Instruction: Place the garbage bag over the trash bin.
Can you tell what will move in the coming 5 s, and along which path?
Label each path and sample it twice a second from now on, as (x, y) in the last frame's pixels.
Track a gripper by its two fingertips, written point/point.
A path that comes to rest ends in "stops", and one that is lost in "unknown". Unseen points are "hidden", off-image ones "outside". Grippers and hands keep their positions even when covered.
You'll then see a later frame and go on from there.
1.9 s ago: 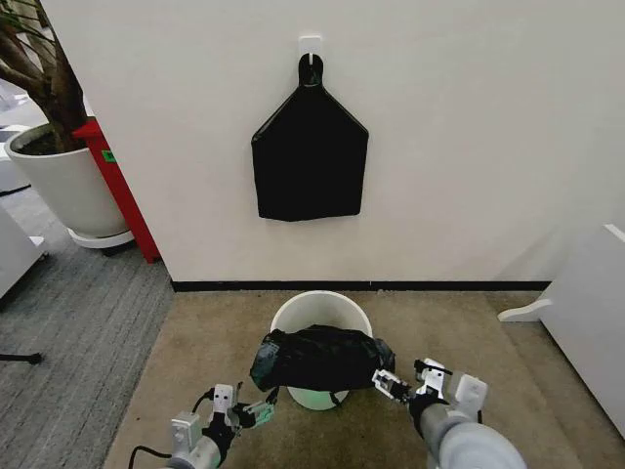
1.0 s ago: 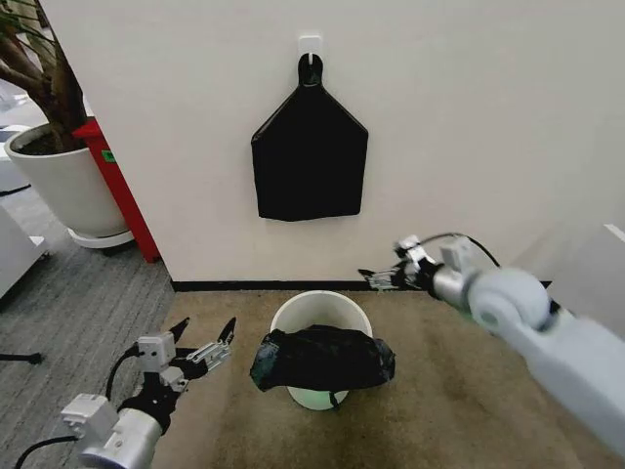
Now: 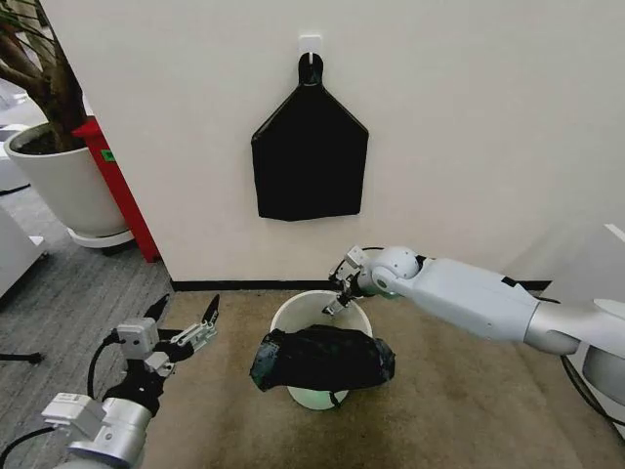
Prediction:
black garbage bag: (322, 359) (321, 357) (317, 351) (307, 331) (303, 323) (308, 333) (309, 344) stops
white round trash bin: (321, 349) (321, 346) (320, 337) (320, 319) (327, 321) (334, 331) (335, 342) stops
robot's left gripper: (166, 298)/(213, 298) (178, 302)/(224, 302) (180, 302)/(226, 303) (187, 299)/(232, 300) (189, 298)/(233, 299) (188, 304)/(231, 304) (189, 304)/(233, 304) (193, 301)/(237, 302) (205, 294)/(244, 299) (240, 293)/(276, 300) (246, 315)/(282, 319)
robot's right gripper: (342, 290)/(323, 309) (340, 301)/(330, 310) (335, 299)/(335, 299) (346, 289)/(346, 289) (366, 311)/(366, 311) (372, 330)/(372, 330) (372, 351)/(368, 348) (385, 349)/(363, 335) (407, 337)/(373, 318) (407, 343)/(373, 322) (407, 349)/(374, 328)

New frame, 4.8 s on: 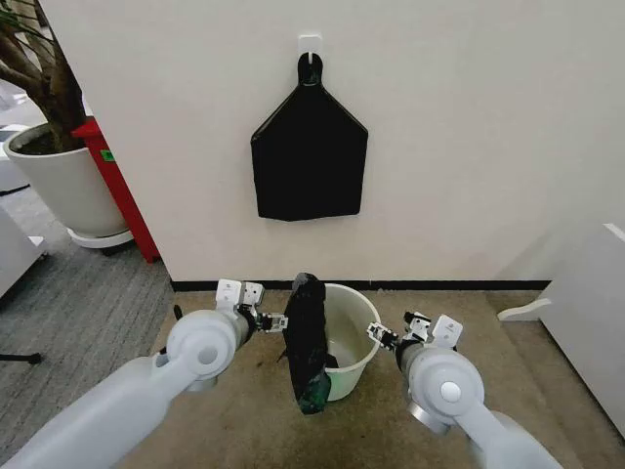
robot's left gripper: (248, 310)/(284, 315) (259, 316)/(294, 320) (263, 318)/(298, 323) (264, 323)/(297, 328) (274, 326)/(307, 331) (279, 329)/(304, 333) (260, 325)/(294, 328) (261, 326)/(295, 328) (270, 328)/(303, 330) (285, 334)/(302, 336) (294, 340)/(295, 340)
robot's right gripper: (407, 346)/(373, 326) (405, 351)/(371, 331) (409, 357)/(375, 336) (407, 359)/(373, 338) (407, 361)/(373, 341) (407, 363)/(373, 343) (407, 364)/(373, 345) (406, 366)/(371, 347) (408, 371)/(373, 352) (407, 371)/(373, 352) (412, 363)/(378, 344)

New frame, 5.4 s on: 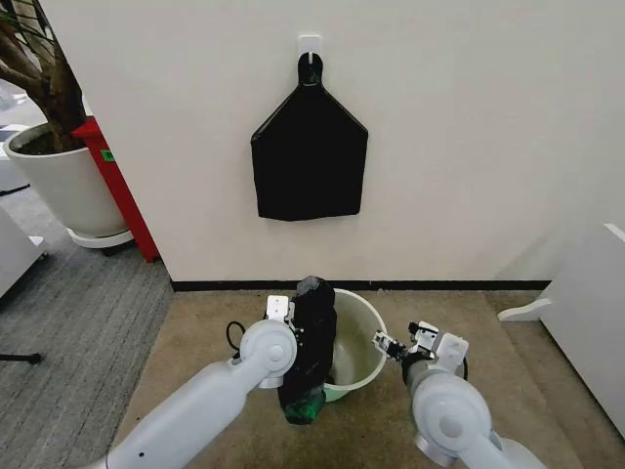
black garbage bag: (309, 350) (307, 317) (298, 290) (298, 289) (299, 288) (299, 286) (311, 279) (317, 284) stops
white round trash bin: (338, 345) (340, 310) (327, 281) (326, 283) (326, 285) (323, 288) (319, 296) (317, 300) (316, 295) (314, 289) (314, 285)
robot's left gripper: (290, 334)/(291, 334) (291, 302)/(291, 302) (283, 273)/(283, 273) (282, 266)/(283, 266) (282, 263)/(282, 263) (277, 271)/(277, 271) (272, 280)/(273, 280) stops
robot's right gripper: (415, 352)/(380, 334) (404, 302)/(367, 290) (351, 264)/(315, 258) (333, 266)/(302, 258) (325, 255)/(313, 251) (331, 236)/(330, 236) (363, 227)/(363, 227) (384, 247)/(384, 247) (401, 248)/(391, 244) (416, 264)/(391, 248) (394, 264)/(369, 241)

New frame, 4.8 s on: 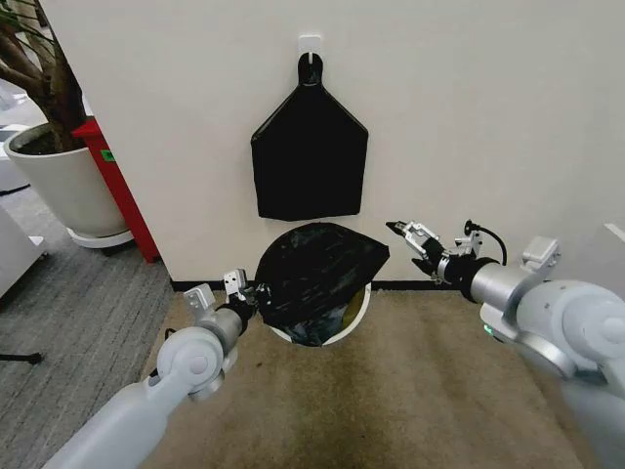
black garbage bag: (318, 281) (320, 278) (321, 275) (321, 273) (321, 272) (319, 272) (314, 272) (312, 267) (316, 265) (311, 255) (313, 279)
white round trash bin: (313, 286) (316, 283) (318, 279) (319, 279) (319, 278) (317, 274) (313, 268) (311, 259) (315, 263) (310, 254) (313, 280)
robot's left gripper: (271, 280)/(271, 280) (271, 273)/(271, 273) (274, 271)/(275, 271) (275, 270)/(276, 269) (277, 269)/(277, 268) (275, 268)/(276, 267) (270, 262)/(270, 262) (270, 258)/(270, 258) (273, 265)/(273, 265) (266, 257)/(266, 257) (260, 264)/(260, 264)
robot's right gripper: (410, 255)/(391, 225) (359, 291)/(327, 280) (348, 299)/(315, 292) (351, 299)/(318, 290) (335, 298)/(313, 290) (321, 302)/(317, 301) (343, 317)/(343, 317) (349, 329)/(349, 329) (367, 325)/(367, 325) (366, 324)/(352, 321) (410, 274)/(377, 269)

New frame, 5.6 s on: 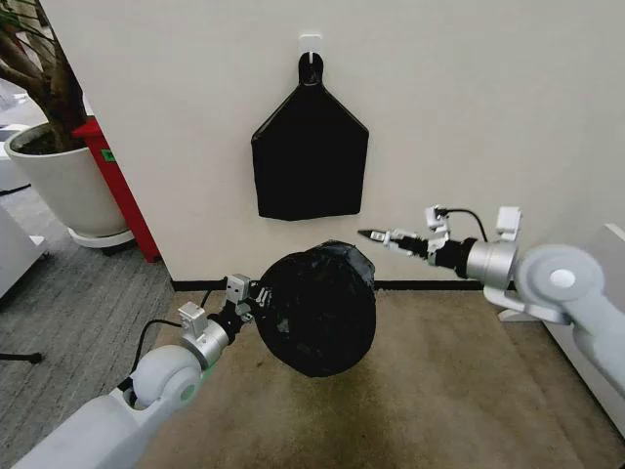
black garbage bag: (316, 308) (320, 309) (328, 313) (326, 311) (328, 312) (331, 315) (329, 314) (333, 322) (334, 327) (325, 318) (316, 291)
white round trash bin: (316, 311) (320, 311) (328, 313) (326, 312) (328, 315) (331, 319) (329, 319) (333, 325) (335, 328) (326, 319) (320, 294)
robot's left gripper: (278, 274)/(278, 274) (280, 270)/(281, 270) (287, 274)/(288, 274) (284, 274)/(284, 275) (286, 274)/(287, 274) (291, 286)/(292, 286) (283, 288)/(284, 288) (289, 291)/(289, 291) (293, 291)/(293, 291) (282, 295)/(282, 295) (275, 299)/(276, 299)
robot's right gripper: (383, 238)/(362, 231) (373, 251)/(350, 249) (385, 244)/(361, 242) (385, 239)/(361, 234) (390, 248)/(365, 245) (387, 238)/(362, 236) (395, 235)/(370, 231) (400, 257)/(373, 254) (400, 264)/(373, 259) (400, 247)/(372, 240) (423, 292)/(403, 277)

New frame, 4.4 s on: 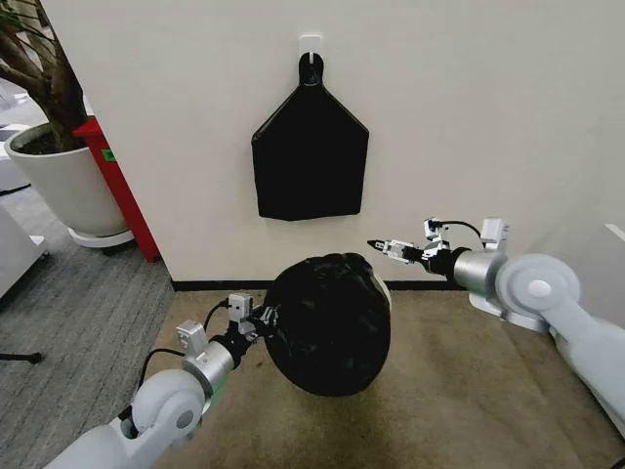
black garbage bag: (327, 323) (315, 294) (317, 283) (322, 283) (325, 282) (323, 284) (313, 292) (312, 296) (314, 298) (319, 297) (323, 296)
white round trash bin: (328, 324) (319, 297) (325, 284) (332, 284) (333, 282) (327, 284) (314, 293) (312, 296) (314, 298) (319, 297) (323, 297)
robot's left gripper: (284, 294)/(284, 294) (274, 298)/(274, 298) (280, 302)/(281, 301) (289, 307)/(289, 306) (289, 304)/(289, 304) (287, 304)/(287, 303) (270, 302)/(270, 302) (268, 299)/(268, 299) (271, 296)/(271, 296) (275, 291)/(275, 291) (279, 290)/(279, 290)
robot's right gripper: (399, 248)/(371, 241) (425, 284)/(405, 268) (408, 318)/(390, 299) (408, 322)/(383, 304) (431, 341)/(402, 324) (433, 333)/(403, 314) (443, 284)/(404, 273) (334, 274)/(311, 277) (315, 277)/(314, 277) (314, 281)/(314, 281) (318, 287)/(317, 287)

